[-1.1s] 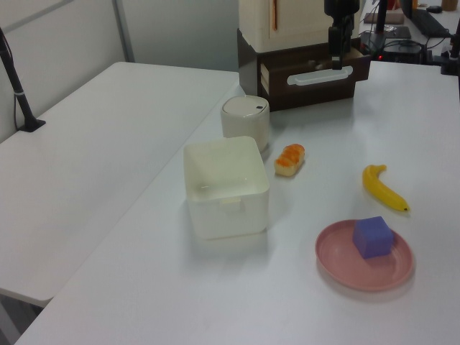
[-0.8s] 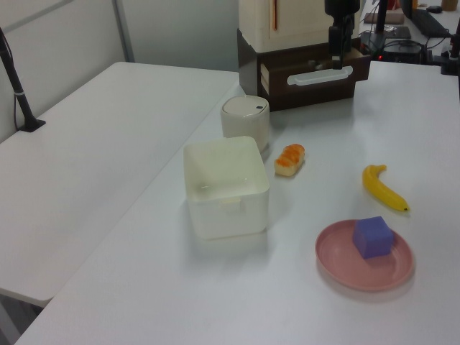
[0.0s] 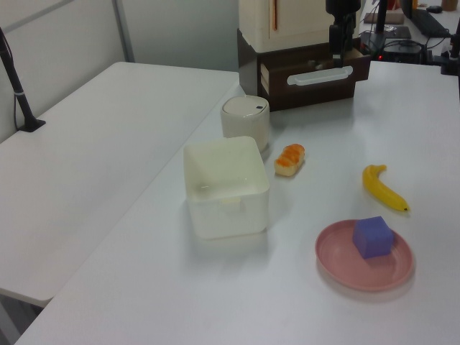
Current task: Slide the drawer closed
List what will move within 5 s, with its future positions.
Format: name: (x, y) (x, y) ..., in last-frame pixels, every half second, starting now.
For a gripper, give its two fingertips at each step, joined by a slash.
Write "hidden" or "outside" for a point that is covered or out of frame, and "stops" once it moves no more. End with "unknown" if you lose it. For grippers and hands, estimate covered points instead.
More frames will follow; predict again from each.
dark brown drawer with white handle: (315, 69) (315, 69) (315, 69) (315, 69) (315, 69) (314, 68) (311, 63) stops
gripper: (348, 51)/(339, 67) (344, 59)/(341, 69) (343, 65)/(343, 65) (346, 71)/(345, 71) (334, 89)/(333, 89) (327, 94)/(326, 94) (329, 80)/(329, 80) (328, 74)/(328, 74) (318, 82)/(318, 82) (311, 88)/(311, 88) (332, 68)/(328, 73)

